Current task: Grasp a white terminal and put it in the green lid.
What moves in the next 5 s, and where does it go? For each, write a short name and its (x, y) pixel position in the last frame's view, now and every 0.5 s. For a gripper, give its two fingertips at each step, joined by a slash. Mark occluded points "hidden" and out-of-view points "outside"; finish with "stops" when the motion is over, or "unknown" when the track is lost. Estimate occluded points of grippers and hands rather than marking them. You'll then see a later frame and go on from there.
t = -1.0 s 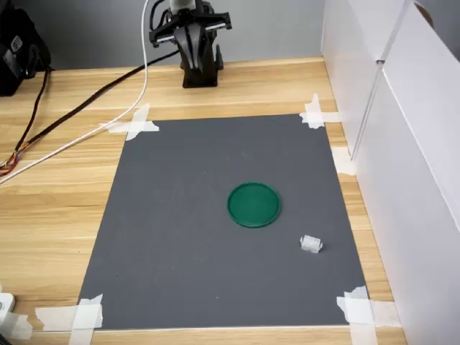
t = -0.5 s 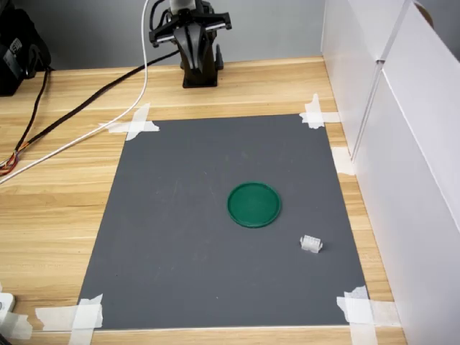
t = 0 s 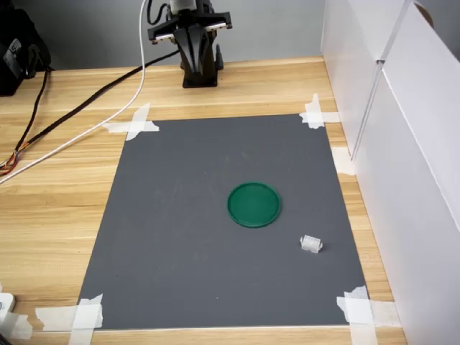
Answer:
gripper: (197, 79)/(197, 79) (199, 75)/(199, 75) (214, 92)/(214, 92) (231, 145)/(231, 145) (277, 159)/(276, 160) (313, 161)/(300, 187) (324, 177)/(307, 209) (325, 205)/(309, 238) (321, 218)/(307, 251) (319, 227)/(305, 260) (313, 238)/(308, 250)

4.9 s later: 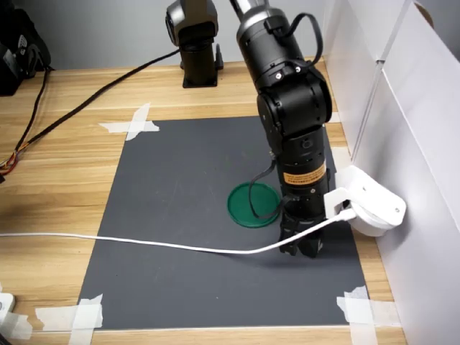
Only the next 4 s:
white terminal: (311, 244) (304, 230) (276, 212) (248, 193) (241, 191) (248, 195) stops
gripper: (315, 234)/(306, 254) (304, 233)/(302, 238) (250, 186)/(245, 190) (239, 174)/(235, 178) (244, 192)/(241, 196) (252, 195)/(249, 200) (258, 181)/(243, 204) (237, 82)/(235, 82) outside

